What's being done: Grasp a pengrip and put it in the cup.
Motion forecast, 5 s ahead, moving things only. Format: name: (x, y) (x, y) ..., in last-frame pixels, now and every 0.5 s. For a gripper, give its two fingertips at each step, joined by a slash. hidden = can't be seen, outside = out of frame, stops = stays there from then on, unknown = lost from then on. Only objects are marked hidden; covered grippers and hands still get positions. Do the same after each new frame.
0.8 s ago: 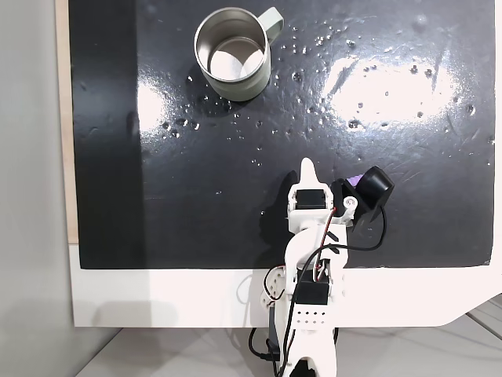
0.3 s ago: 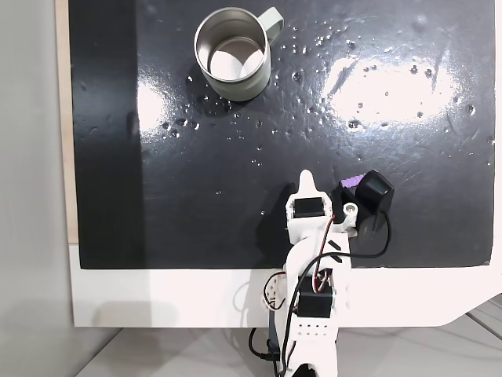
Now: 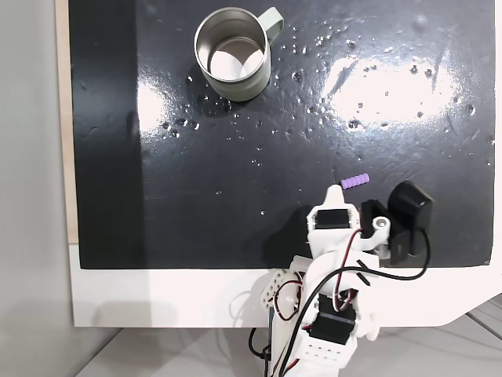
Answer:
purple pen grip: (355, 181) (355, 181) (355, 181) hidden hidden hidden (344, 186) hidden hidden hidden hidden
gripper: (345, 189)/(345, 189) (392, 171)/(391, 153) (383, 180)/(378, 161) (375, 178)/(369, 160) (362, 186)/(356, 170) (363, 188)/(361, 185) (357, 190)/(357, 189) (326, 152)/(325, 151) (286, 94)/(285, 93) (263, 42)/(262, 41) (240, 39)/(239, 38)

